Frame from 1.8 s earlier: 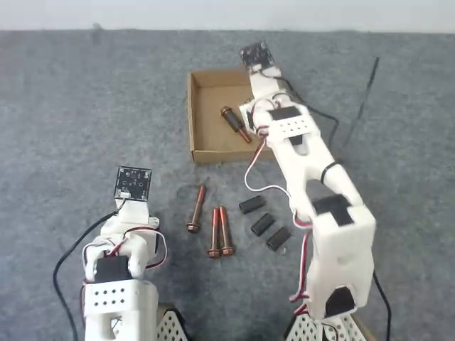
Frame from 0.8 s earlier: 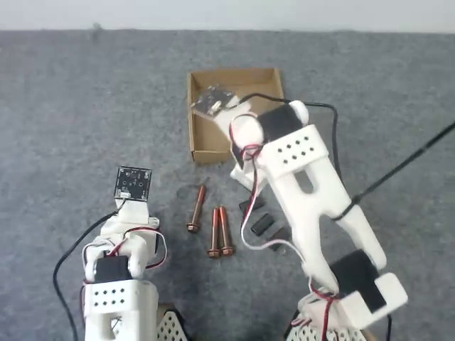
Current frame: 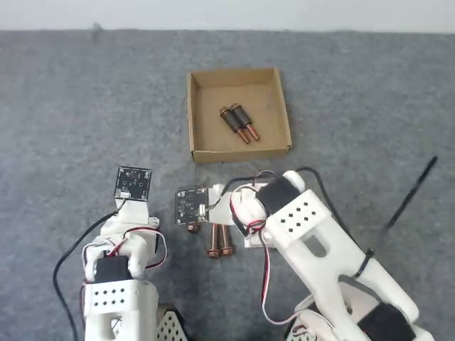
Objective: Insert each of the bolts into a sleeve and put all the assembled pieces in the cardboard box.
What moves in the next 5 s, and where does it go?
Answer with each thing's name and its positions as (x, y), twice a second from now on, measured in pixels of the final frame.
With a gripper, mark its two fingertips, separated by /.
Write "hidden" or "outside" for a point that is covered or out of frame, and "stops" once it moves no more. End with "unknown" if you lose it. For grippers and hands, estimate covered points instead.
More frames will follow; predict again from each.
left gripper: (141, 226)/(148, 227) (141, 226)/(148, 227) (141, 226)/(148, 227) (141, 226)/(148, 227) (141, 226)/(148, 227) (141, 226)/(148, 227) (140, 225)/(147, 225) (140, 217)/(148, 217) (158, 203)/(167, 205) (183, 200)/(197, 203) (185, 204)/(202, 211)
right gripper: (241, 220)/(242, 199) (247, 214)/(244, 194) (252, 213)/(247, 194) (254, 211)/(248, 196) (255, 198)/(255, 186) (266, 167)/(276, 159) (292, 159)/(305, 156) (307, 175)/(320, 173) (308, 178)/(321, 177) stops

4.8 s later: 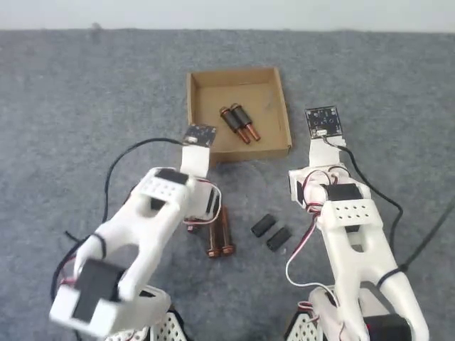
copper bolt: (197, 209) (191, 210) (196, 209) (198, 207) (199, 207) (198, 206) (198, 206) (198, 206) (198, 206) (198, 205) (198, 190)
copper bolt: (215, 233) (202, 235) stops
left gripper: (187, 204)/(205, 208) (181, 203)/(197, 215) (188, 200)/(193, 219) (189, 197)/(198, 231) (182, 198)/(195, 217) (180, 200)/(195, 213) (176, 198)/(190, 211) (176, 194)/(189, 205) (175, 190)/(188, 200) (176, 199)/(187, 214) (178, 182)/(191, 194)

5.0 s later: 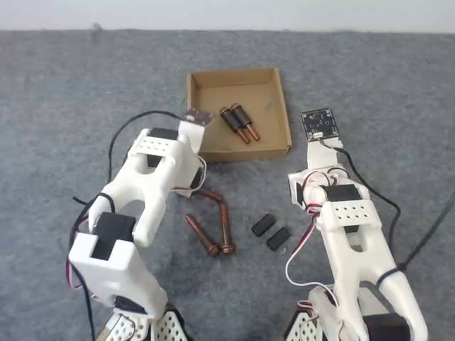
copper bolt: (198, 190) (198, 183) (199, 183) (199, 183) (199, 183) (196, 185) (193, 187) (183, 188) (168, 187) (164, 186) (164, 186)
left gripper: (178, 182)/(191, 194) (179, 172)/(194, 177) (177, 170)/(195, 170) (179, 175)/(199, 171) (181, 180)/(197, 173) (183, 179)/(197, 174) (184, 178)/(196, 175) (177, 178)/(188, 176) (163, 178)/(174, 178) (159, 177)/(170, 178) (159, 176)/(169, 177)

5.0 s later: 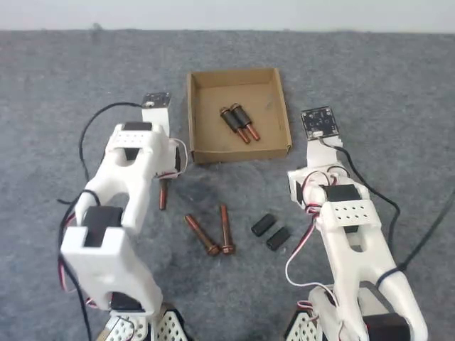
black sleeve: hidden (292, 136) (288, 131) (283, 126) (264, 153) (248, 175) (245, 176) stops
copper bolt: (164, 186) (163, 187) (163, 187) (163, 187) (163, 187) (163, 187) (163, 187) hidden (167, 121) (212, 129) (228, 145)
left gripper: (159, 176)/(169, 177) (158, 177)/(168, 178) (158, 177)/(168, 178) (158, 177)/(168, 178) (158, 177)/(168, 178) (158, 177)/(168, 178) (157, 173)/(168, 173) (156, 151)/(166, 152) (160, 113)/(172, 114) (205, 120)/(217, 124) (222, 137)/(234, 141)
right gripper: (304, 175)/(318, 173) (285, 136)/(299, 133) (280, 131)/(295, 127) (275, 125)/(292, 122) (256, 152)/(273, 148) (241, 175)/(256, 169) (238, 176)/(253, 170) stops

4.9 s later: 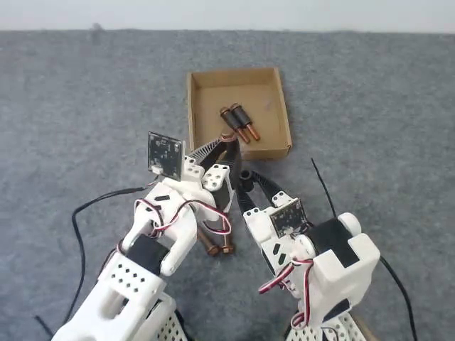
copper bolt: (228, 148) (229, 135) (232, 139) (242, 146) (245, 146) (245, 146) (247, 148) (244, 147) (242, 148) (244, 153) (244, 163)
left gripper: (222, 139)/(234, 143) (223, 128)/(236, 131) (225, 132)/(239, 136) (235, 138)/(248, 143) (239, 138)/(252, 142) (239, 138)/(252, 143) (240, 140)/(253, 144) (238, 139)/(250, 143) (236, 140)/(248, 144) (237, 145)/(250, 149) (237, 155)/(250, 160)

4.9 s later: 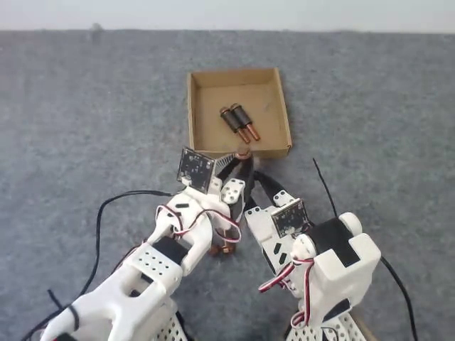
black sleeve: (247, 178) hidden hidden (252, 178) (252, 179) (252, 179) (252, 179) (251, 179) (254, 177) (261, 174) (267, 170)
copper bolt: (244, 162) (244, 169) (245, 173) (249, 174) (251, 177) (251, 179) (251, 179) (251, 179) (254, 178) (261, 174) (267, 170)
left gripper: (237, 154)/(250, 158) (237, 161)/(251, 165) (238, 164)/(251, 169) (242, 168)/(264, 175) (241, 168)/(266, 176) (239, 166)/(262, 174) (242, 164)/(265, 172) (206, 155)/(220, 158) (152, 165)/(158, 165) (129, 185)/(135, 185) (126, 198)/(132, 198)
right gripper: (240, 178)/(255, 173) (240, 178)/(255, 173) (241, 178)/(256, 173) (243, 178)/(258, 172) (244, 178)/(259, 172) (244, 178)/(259, 172) (244, 178)/(259, 172) (243, 178)/(259, 172) (246, 176)/(262, 171) (253, 172)/(269, 168) (259, 168)/(276, 165)

